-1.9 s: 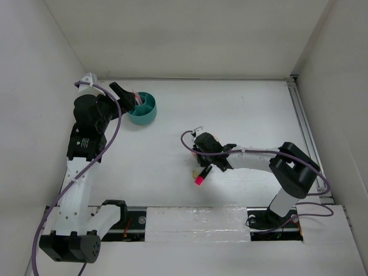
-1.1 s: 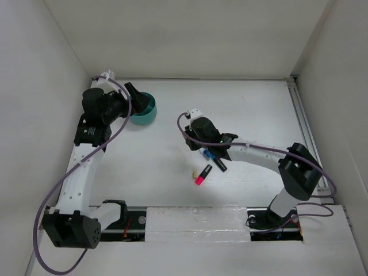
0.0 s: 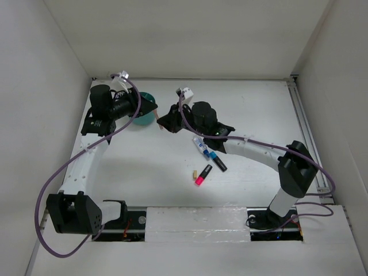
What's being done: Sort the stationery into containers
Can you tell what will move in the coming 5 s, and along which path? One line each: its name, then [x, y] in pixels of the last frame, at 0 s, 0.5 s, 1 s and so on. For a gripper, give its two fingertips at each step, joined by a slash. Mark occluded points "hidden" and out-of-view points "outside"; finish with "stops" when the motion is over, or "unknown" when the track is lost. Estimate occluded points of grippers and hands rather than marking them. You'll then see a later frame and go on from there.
orange pen: [158, 117] [155, 113] [133, 84] [136, 94] [137, 97] [138, 100] stops
robot's left gripper: [154, 105]/[156, 105] [153, 104]/[154, 104] [126, 72]/[127, 72] [129, 74]/[130, 74] [132, 80]/[133, 80] [130, 86]/[137, 84] [116, 65]/[136, 59] [109, 70]/[130, 62] [117, 120]/[136, 113] [119, 121]/[138, 115] [120, 120]/[139, 115]
robot's right gripper: [157, 120]/[159, 119] [151, 125]/[163, 117] [174, 137]/[187, 130] [186, 147]/[198, 137] [190, 150]/[203, 140] [193, 151]/[206, 141] [198, 150]/[213, 142] [201, 147]/[215, 141] [212, 142]/[226, 138] stops

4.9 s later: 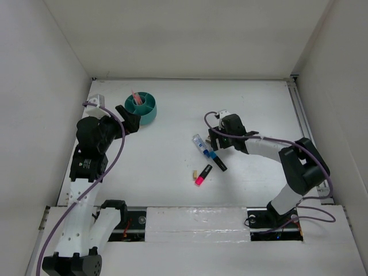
small pink and white stapler: [213, 141] [213, 141] [213, 140] [214, 137] [189, 132] [171, 130] [159, 130] [151, 131] [151, 129] [150, 120] [144, 94]
robot's left gripper: [120, 120]/[139, 115] [121, 120]/[140, 115] [123, 121]/[141, 116] [128, 120]/[146, 117] [148, 125]/[160, 123] [149, 127]/[160, 125] [148, 127]/[156, 123] [149, 122]/[151, 121] [150, 121]/[153, 120] [150, 109]/[152, 109] [145, 80]/[148, 79]
robot's right gripper: [212, 144]/[225, 140] [208, 143]/[220, 138] [211, 142]/[216, 139] [211, 139]/[217, 137] [185, 134]/[190, 129] [161, 133]/[166, 128] [150, 132]/[156, 127] [146, 136]/[151, 131] [147, 135]/[152, 130] [151, 142]/[163, 128] [179, 147]/[190, 134]

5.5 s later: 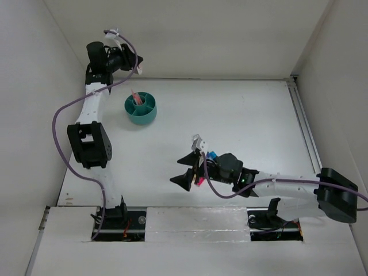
small pink and white stapler: [137, 67] [132, 71] [135, 80] [137, 86] [138, 91] [139, 91] [138, 92] [134, 94] [133, 97] [133, 98] [132, 101]
robot's left gripper: [139, 57]/[142, 57] [133, 60]/[136, 61] [137, 71]/[139, 71] [138, 78]/[140, 79] [141, 80]/[143, 81] [141, 81]/[143, 82] [141, 82]/[143, 82] [137, 85]/[139, 85] [135, 88]/[137, 88] [133, 89]/[136, 90] [133, 92]/[136, 92]
robot's right gripper: [169, 179]/[176, 162] [165, 201]/[170, 183] [183, 181]/[191, 162] [201, 177]/[210, 159] [209, 176]/[219, 158] [209, 176]/[219, 158] [215, 176]/[224, 158] [216, 177]/[226, 159] [220, 178]/[229, 160] [221, 178]/[230, 161] [223, 178]/[232, 161]

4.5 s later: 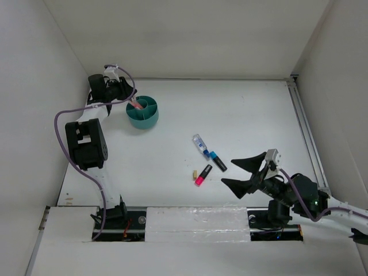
robot's left gripper: [133, 89]/[136, 90] [133, 92]/[136, 92] [131, 91]/[136, 91] [123, 87]/[139, 86] [102, 61]/[120, 55] [111, 82]/[125, 78] [103, 129]/[121, 118] [106, 132]/[124, 121] stops
robot's right gripper: [221, 178]/[230, 161] [223, 178]/[232, 161] [224, 178]/[234, 161] [220, 178]/[231, 160] [200, 173]/[217, 161] [197, 163]/[214, 156] [191, 172]/[201, 166] [190, 171]/[196, 168] [189, 172]/[196, 169] [190, 173]/[197, 169] [193, 174]/[198, 171]

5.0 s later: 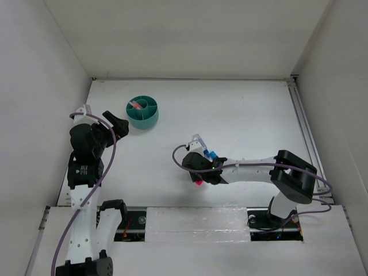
robot's right gripper: [193, 174]/[198, 171] [192, 173]/[194, 172] [175, 149]/[177, 148] [159, 93]/[161, 92] [154, 97]/[156, 96] [149, 95]/[150, 95] [148, 92]/[149, 91] [148, 97]/[149, 97] [148, 101]/[150, 99] [150, 98]/[158, 91] [182, 100]/[198, 94]

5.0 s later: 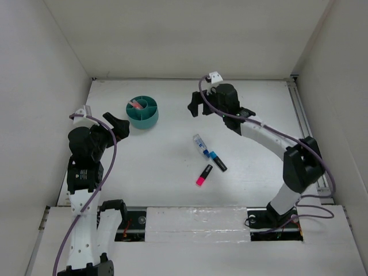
black highlighter with blue cap: [218, 162] [218, 162] [218, 162] [219, 162] [219, 161] [212, 155] [182, 143] [151, 137] [137, 136] [133, 132] [118, 114]
robot's left gripper: [109, 130]/[128, 121] [110, 130]/[128, 121] [111, 130]/[129, 121] [111, 130]/[130, 121] [112, 130]/[130, 121] [116, 129]/[134, 122] [128, 131]/[144, 126] [129, 131]/[144, 126] [135, 129]/[140, 127] [135, 129]/[136, 128] [112, 104]/[114, 103]
robot's right gripper: [188, 106]/[205, 101] [209, 143]/[226, 139] [208, 159]/[222, 156] [213, 164]/[224, 162] [217, 163]/[222, 162] [217, 163]/[222, 162] [179, 143]/[184, 141] [146, 137]/[151, 135] [134, 140]/[138, 137] [133, 144]/[141, 138] [157, 149]/[169, 139]

